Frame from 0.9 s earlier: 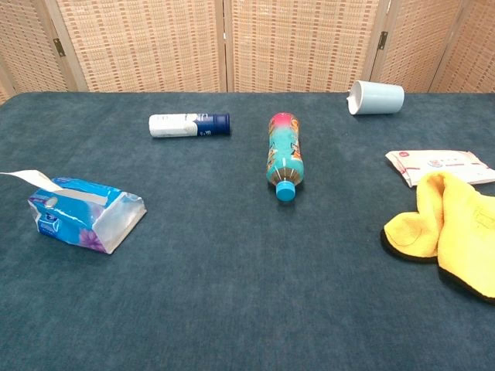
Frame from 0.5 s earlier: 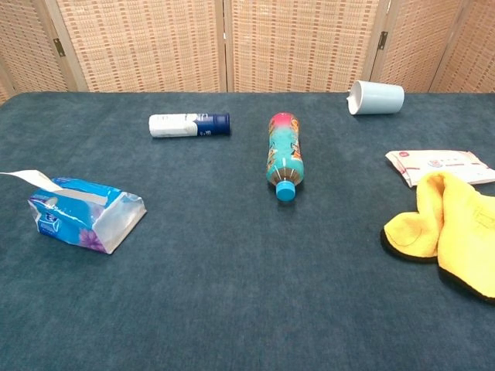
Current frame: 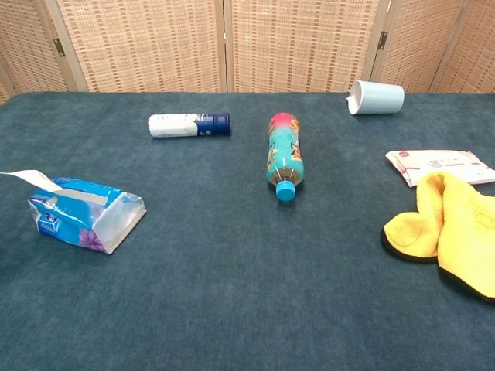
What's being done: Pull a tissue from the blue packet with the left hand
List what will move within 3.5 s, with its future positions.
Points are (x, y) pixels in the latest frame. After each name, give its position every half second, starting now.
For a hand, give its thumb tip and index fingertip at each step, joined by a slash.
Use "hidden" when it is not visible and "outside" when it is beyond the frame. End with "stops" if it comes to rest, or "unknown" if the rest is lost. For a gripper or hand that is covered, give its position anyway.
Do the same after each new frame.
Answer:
white tissue: (62, 192) (62, 192) (62, 192) (60, 185) (60, 136) (28, 168) (11, 208) (14, 239)
left robot hand: outside (32, 202)/(66, 140) (46, 190)/(70, 165) (39, 171)/(50, 168) (32, 95)/(44, 87) outside outside outside

